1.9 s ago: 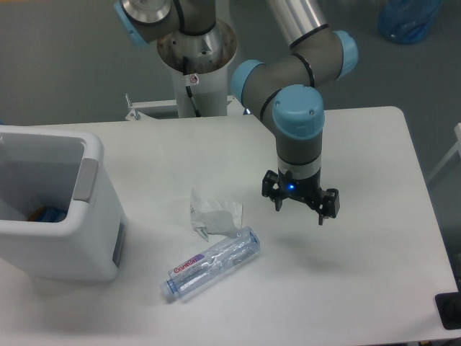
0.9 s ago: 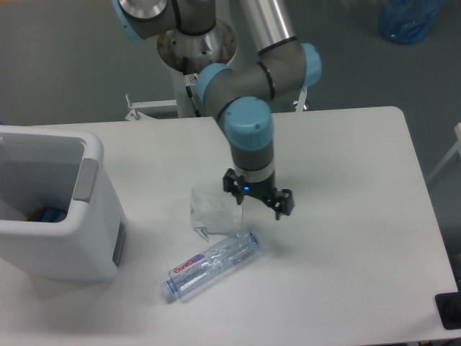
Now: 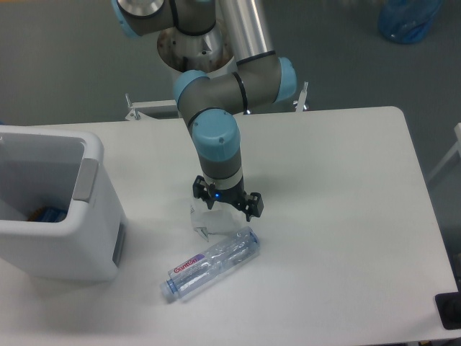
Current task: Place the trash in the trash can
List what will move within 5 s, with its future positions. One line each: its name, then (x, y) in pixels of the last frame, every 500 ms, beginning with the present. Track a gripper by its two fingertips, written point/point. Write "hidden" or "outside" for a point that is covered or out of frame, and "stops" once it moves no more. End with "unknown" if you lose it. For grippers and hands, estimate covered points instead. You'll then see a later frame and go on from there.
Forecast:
crumpled white plastic wrapper: (215, 216) (215, 216) (215, 216) (223, 223) (230, 229) (230, 227) (210, 228) (128, 190) (42, 187) (52, 204) (52, 204)
gripper: (248, 219)/(213, 207) (247, 220)/(209, 217) (244, 223)/(207, 222) (231, 224)/(213, 224) (221, 222)/(221, 222) (220, 217)/(220, 217) (196, 224)/(196, 224) (116, 188)/(116, 188) (47, 159)/outside (67, 178)/(10, 160) (244, 249)/(197, 246)

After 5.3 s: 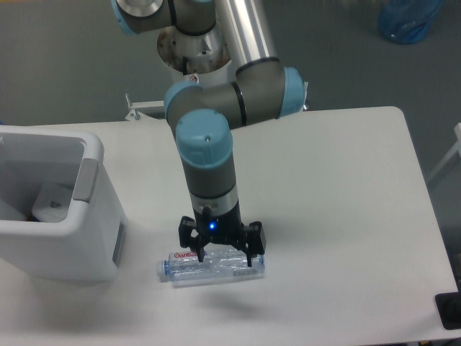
clear plastic water bottle: (213, 265) (213, 265) (213, 265) (213, 265) (214, 265) (221, 262) (224, 271) (200, 295) (138, 290) (52, 243) (16, 200)
gripper: (251, 263)/(206, 259) (242, 278)/(201, 271) (202, 268)/(182, 239) (187, 279)/(171, 247) (188, 289)/(172, 258) (191, 285)/(179, 265) (206, 305)/(188, 290) (195, 334)/(166, 319) (144, 325)/(105, 308) (37, 283)/outside outside

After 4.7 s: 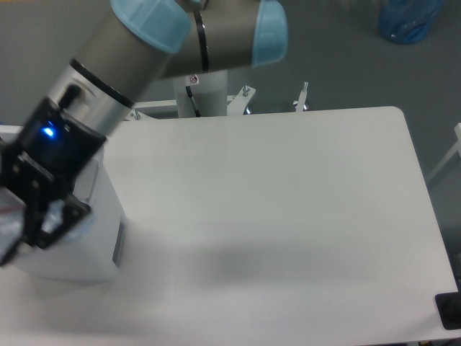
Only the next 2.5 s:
clear plastic water bottle: (25, 222) (11, 189) (19, 200) (25, 209) stops
gripper: outside outside outside (88, 228)/(33, 186) (273, 245)/(217, 227) (339, 224)/(294, 209)

